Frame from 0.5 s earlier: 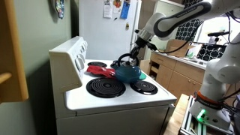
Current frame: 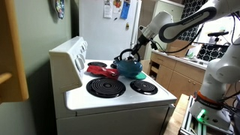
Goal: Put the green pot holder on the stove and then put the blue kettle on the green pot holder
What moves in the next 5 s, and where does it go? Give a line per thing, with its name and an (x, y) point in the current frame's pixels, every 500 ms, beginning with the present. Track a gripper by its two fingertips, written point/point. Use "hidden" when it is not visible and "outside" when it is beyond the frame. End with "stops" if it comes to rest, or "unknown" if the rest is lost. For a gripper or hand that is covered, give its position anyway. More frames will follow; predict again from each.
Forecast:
blue kettle with black handle: (129, 66) (132, 66) (135, 67) (138, 67) (138, 65) (138, 66) (137, 67) stops
gripper: (130, 55)/(130, 55) (134, 56)/(134, 56) (137, 58)/(137, 58) (138, 57)/(138, 57) (138, 55)/(138, 55) (137, 56)/(137, 56) (136, 58)/(136, 58) (136, 57)/(136, 59) (139, 53)/(137, 57) (140, 51)/(139, 56) (140, 49)/(137, 53)

